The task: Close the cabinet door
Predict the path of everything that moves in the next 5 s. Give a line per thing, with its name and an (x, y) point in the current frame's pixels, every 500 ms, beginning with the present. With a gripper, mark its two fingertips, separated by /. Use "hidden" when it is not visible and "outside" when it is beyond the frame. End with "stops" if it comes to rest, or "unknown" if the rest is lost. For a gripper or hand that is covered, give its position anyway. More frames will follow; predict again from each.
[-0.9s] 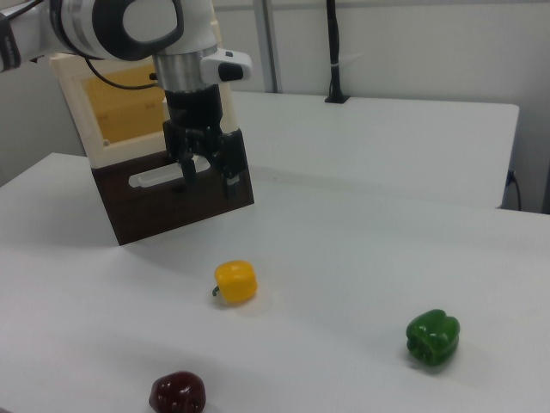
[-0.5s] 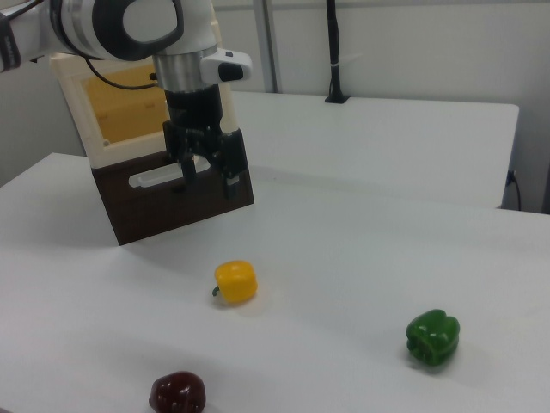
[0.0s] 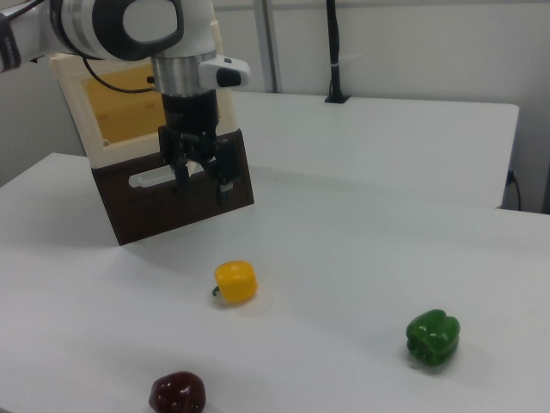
cream cabinet door with orange handle: (198, 112) (198, 112) (198, 112) (198, 112) (198, 112) (198, 112) (197, 112) (189, 111) (182, 111) (174, 110) (165, 106)
gripper: (224, 204)/(188, 191) (223, 205)/(186, 192) (213, 209)/(197, 203) (206, 207)/(205, 207) (231, 190)/(231, 190) (248, 152)/(248, 152) (248, 133)/(247, 133) (223, 126)/(223, 127) (199, 122)/(198, 122) (175, 118)/(175, 118) (147, 114)/(146, 114)

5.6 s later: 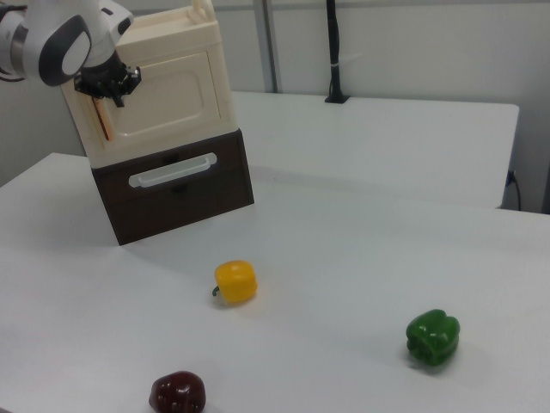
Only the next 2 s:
gripper: (122, 104)/(121, 104) (118, 110)/(118, 110) (122, 126)/(121, 126) (156, 172)/(154, 171) (218, 193)/(189, 182)

